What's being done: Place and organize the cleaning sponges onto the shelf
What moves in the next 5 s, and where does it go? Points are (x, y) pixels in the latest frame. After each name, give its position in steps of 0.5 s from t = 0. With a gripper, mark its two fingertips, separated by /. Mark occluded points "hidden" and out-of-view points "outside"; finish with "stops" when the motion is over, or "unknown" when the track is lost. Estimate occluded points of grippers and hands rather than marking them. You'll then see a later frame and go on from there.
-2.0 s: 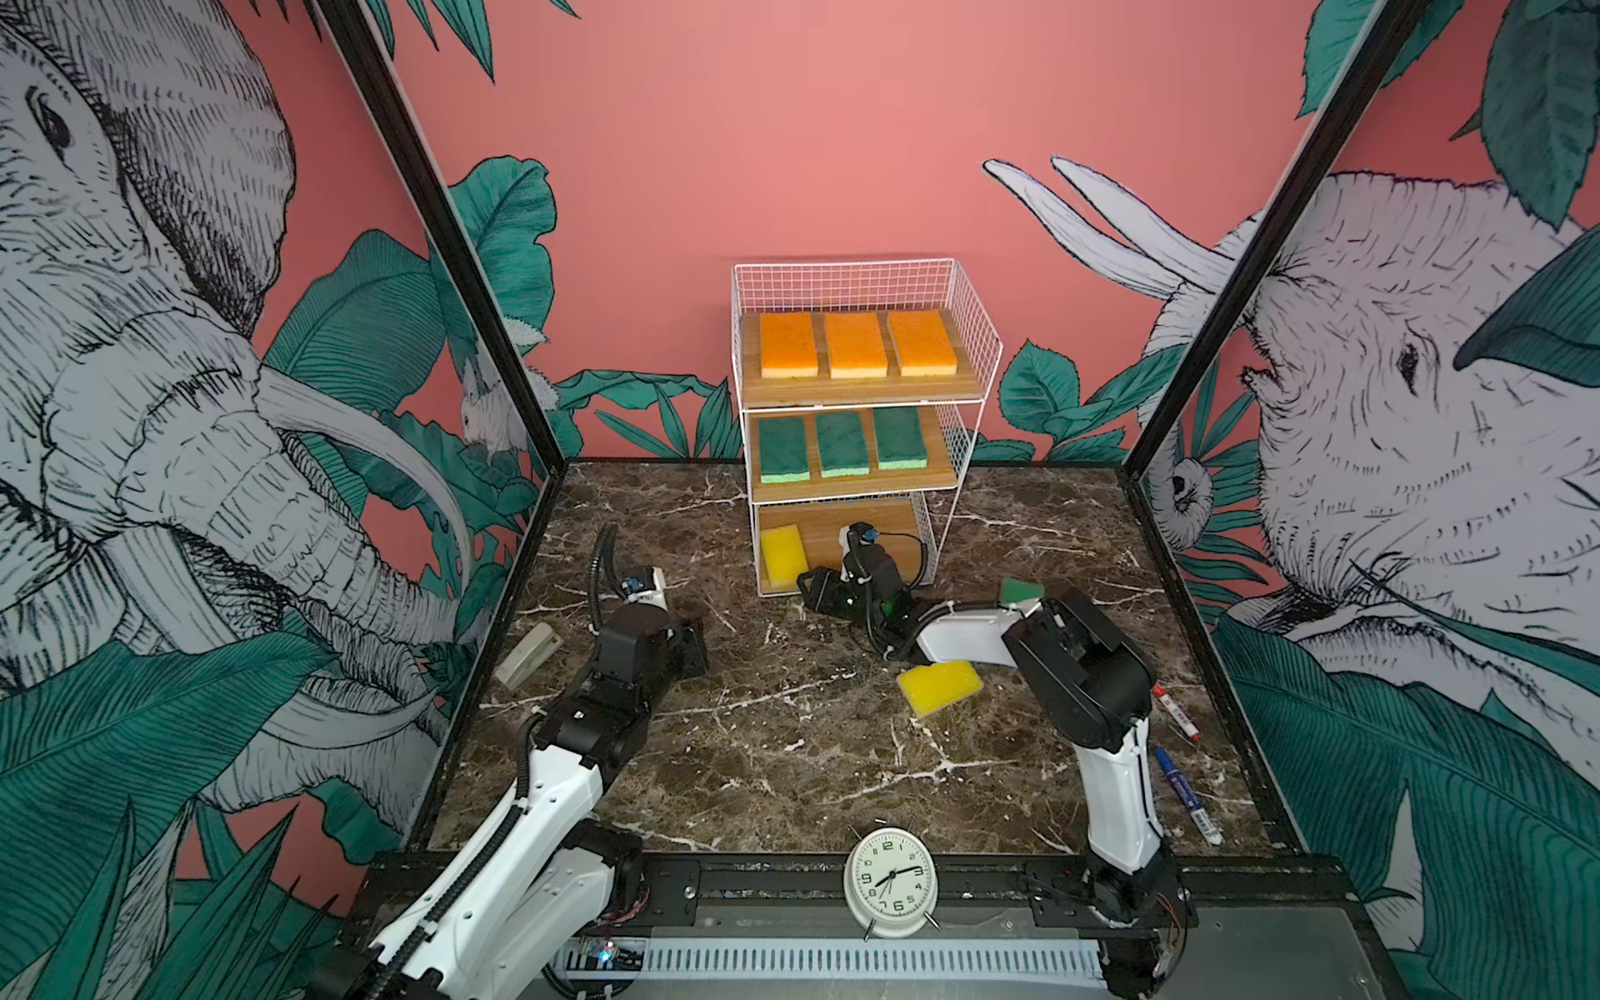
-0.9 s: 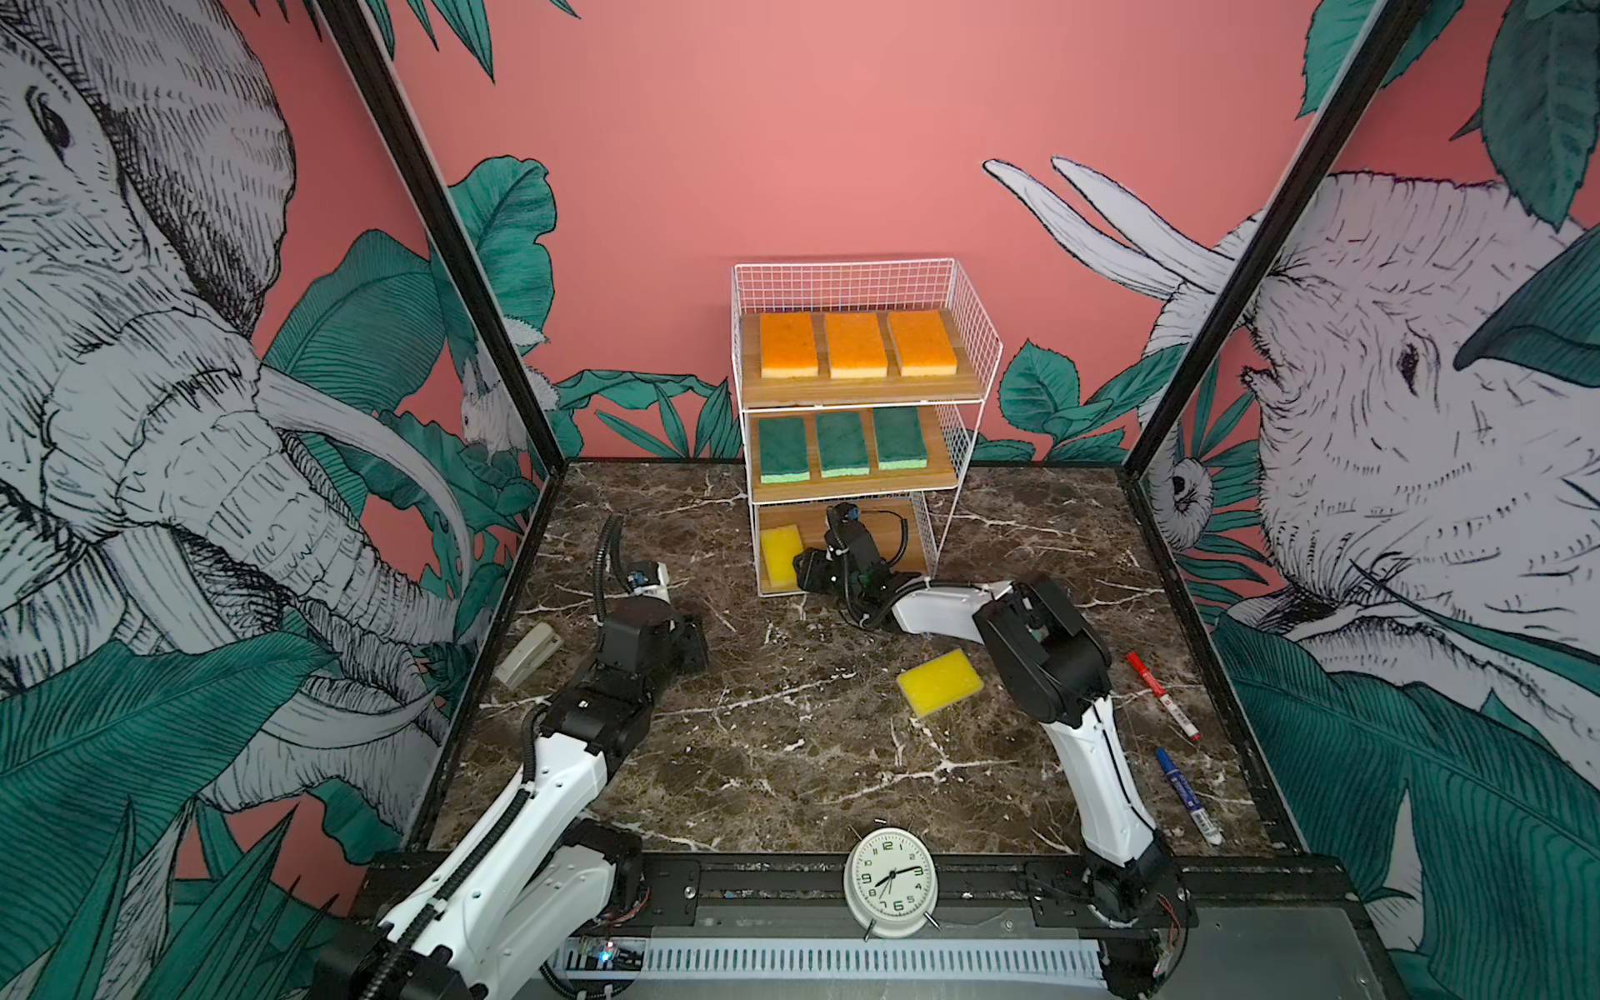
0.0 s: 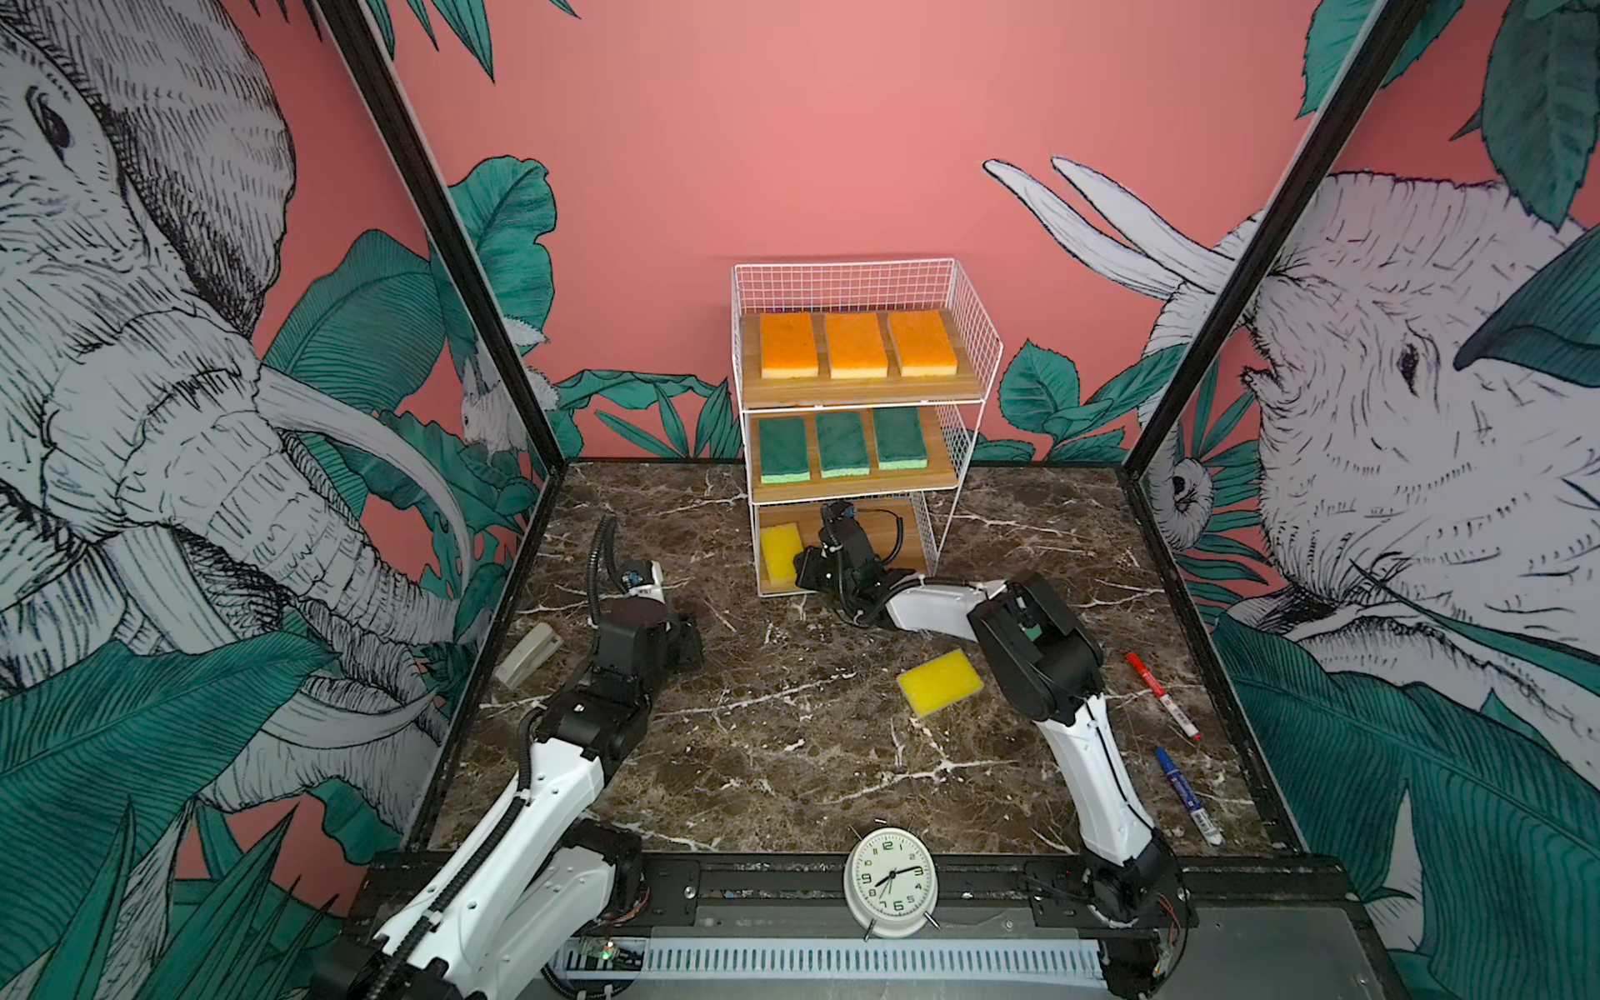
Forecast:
right gripper: (797, 562)/(808, 555) (803, 562)/(812, 555) (808, 562)/(817, 555) (809, 566)/(819, 559) (831, 584)/(844, 575) (898, 625)/(919, 614) (979, 636)/(1010, 627) (1005, 612)/(1043, 610) stops

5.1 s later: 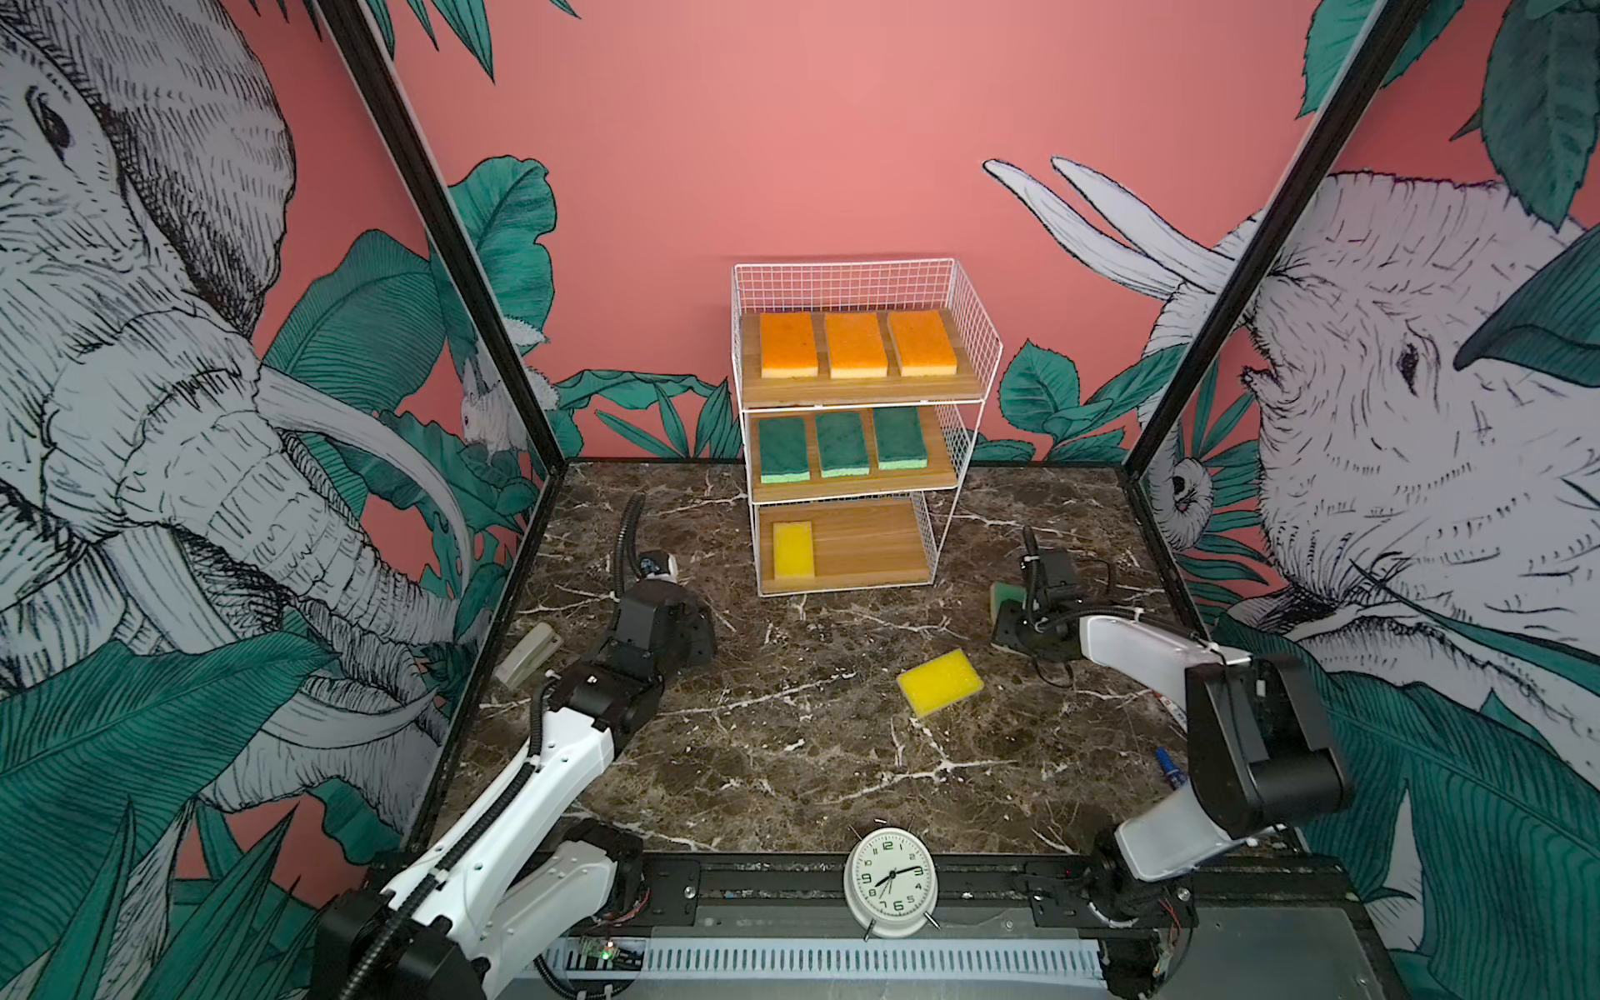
green sponge: (1010, 605) (955, 597) (901, 582) (868, 550) (860, 542) (855, 537) stops
left gripper: (650, 625)/(688, 632) (637, 635)/(675, 642) (630, 643)/(668, 650) (625, 650)/(663, 657) stops
right gripper: (992, 615)/(1030, 615) (940, 615)/(977, 605) (889, 600)/(924, 588) (855, 567)/(890, 557) (848, 560)/(883, 550) (840, 555)/(875, 545) stops

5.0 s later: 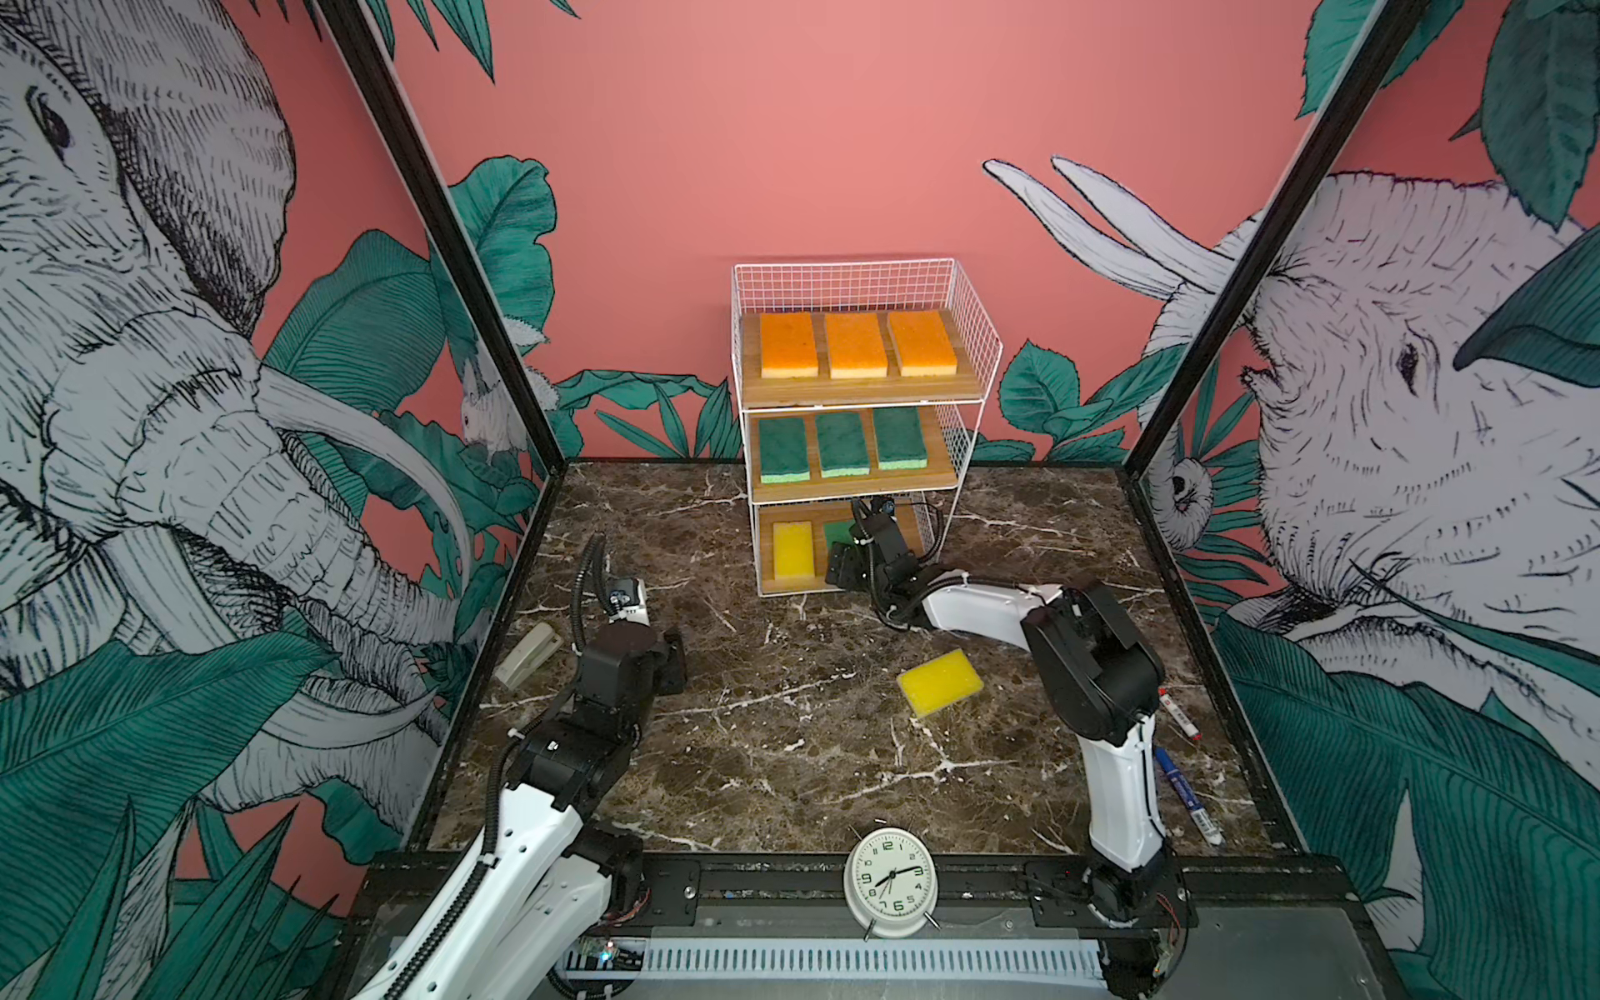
left gripper: (620, 655)/(657, 662) (620, 655)/(657, 662) (624, 657)/(661, 665) (628, 660)/(665, 667) (655, 667)/(692, 680) (668, 667)/(703, 682) (682, 664)/(717, 679) stops
right gripper: (835, 562)/(865, 552) (832, 560)/(860, 550) (866, 584)/(896, 571) (900, 607)/(932, 592) (915, 682)/(948, 657) (912, 697)/(912, 657) (910, 694)/(897, 654) (913, 692)/(898, 654) (926, 699)/(908, 661) stops

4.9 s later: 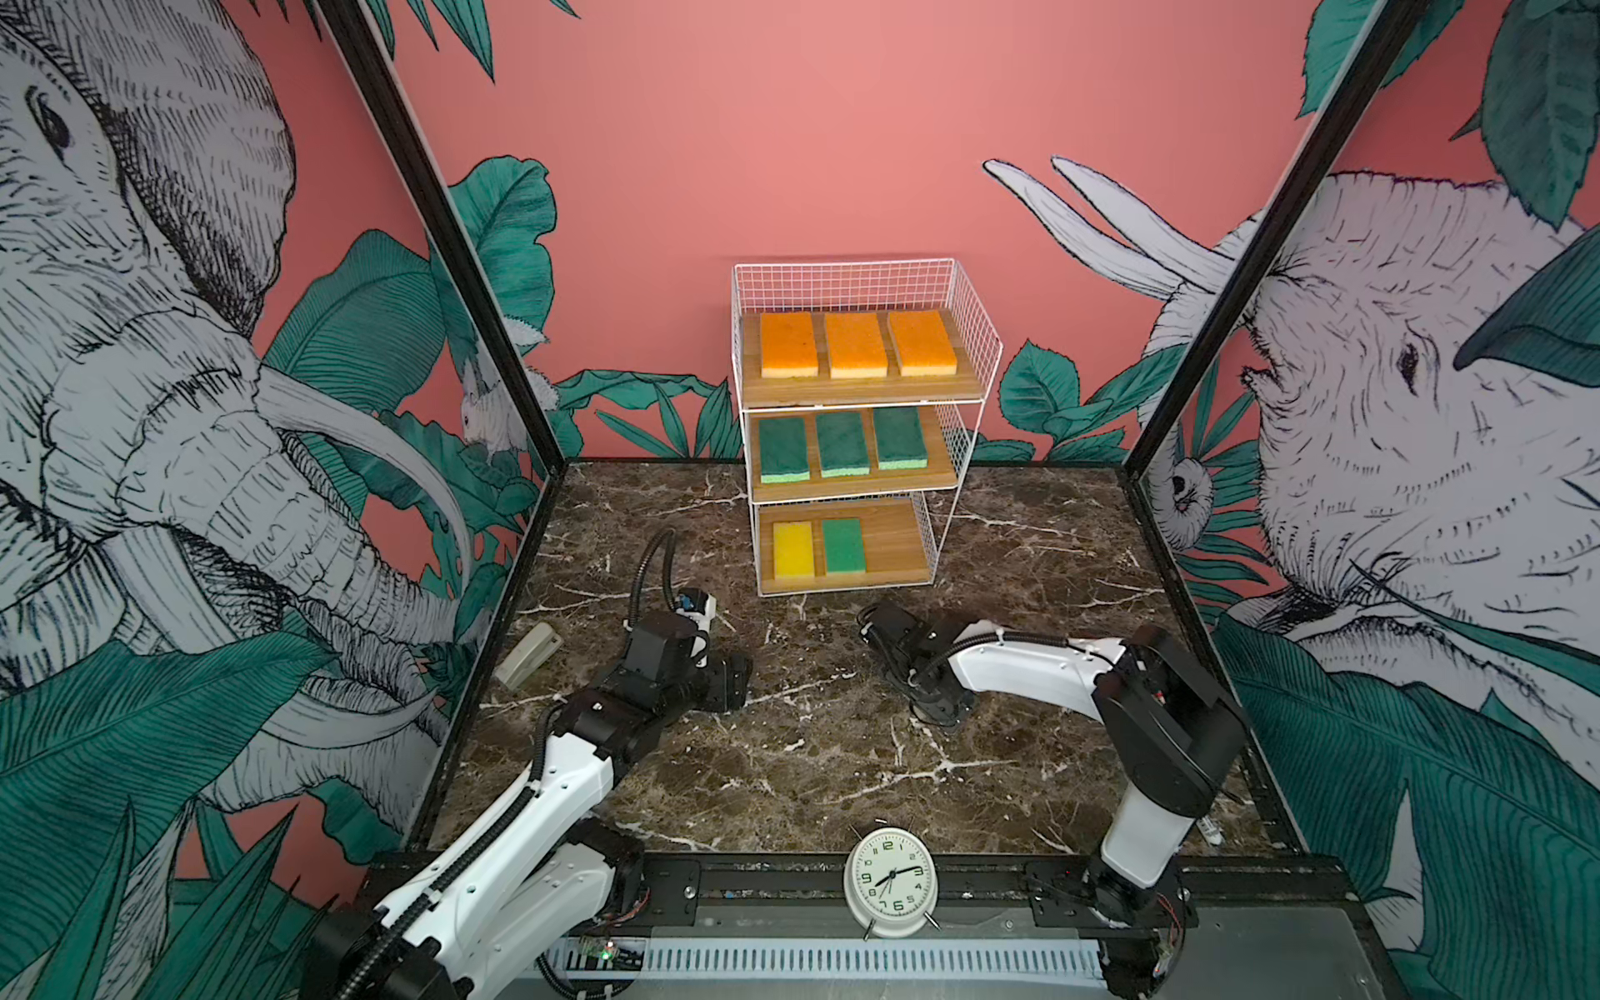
yellow sponge: hidden hidden hidden hidden hidden hidden hidden (938, 632) (898, 584) (890, 562) hidden
right gripper: (923, 692)/(908, 652) (937, 703)/(932, 661) (950, 705)/(965, 666) (952, 699)/(982, 669) (951, 695)/(988, 671) (950, 691)/(991, 673) (947, 687)/(989, 674) (923, 652)/(963, 642) (886, 605)/(922, 595) (877, 580)/(912, 570) (877, 567)/(912, 559)

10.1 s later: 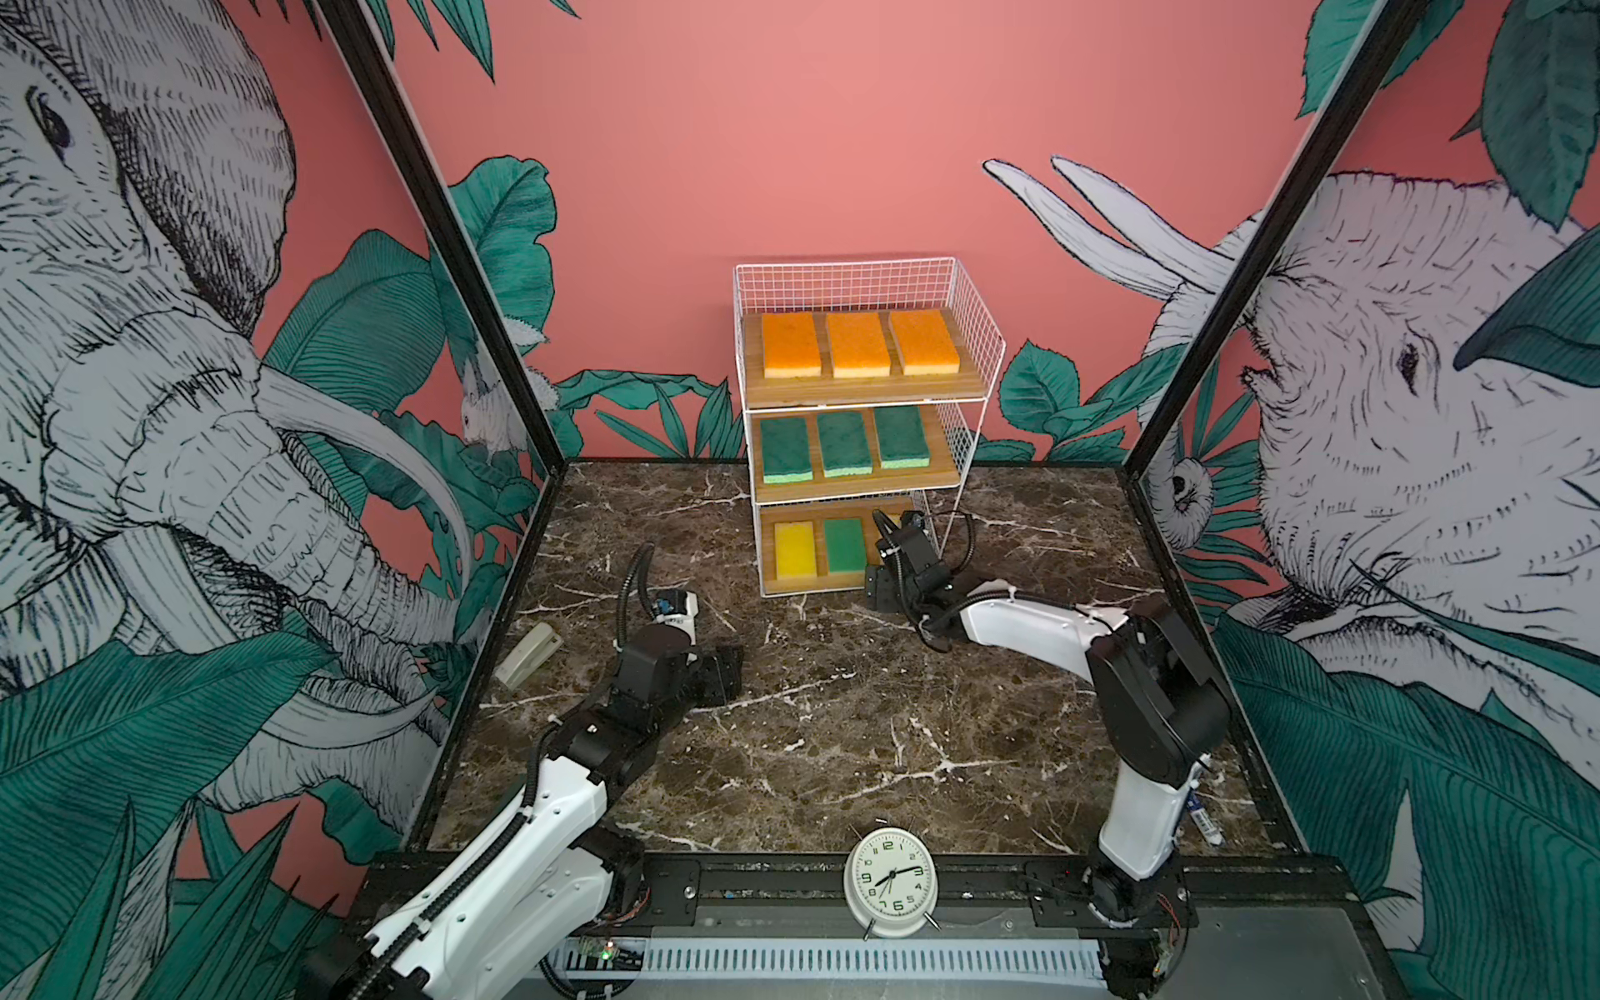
left gripper: (675, 655)/(710, 667) (663, 650)/(697, 662) (665, 660)/(700, 672) (675, 662)/(710, 675) (677, 642)/(712, 652) (623, 632)/(660, 637) (604, 632)/(641, 636) (612, 620)/(648, 620) stops
right gripper: (872, 570)/(915, 560) (923, 602)/(957, 590) (952, 632)/(988, 623) (940, 623)/(975, 612) (1000, 618)/(1035, 612) (1063, 625)/(1097, 623) (1072, 625)/(1107, 624) (1072, 620)/(1108, 623) (1054, 620)/(1089, 623) (1042, 620)/(1077, 623) (1040, 620)/(1075, 623)

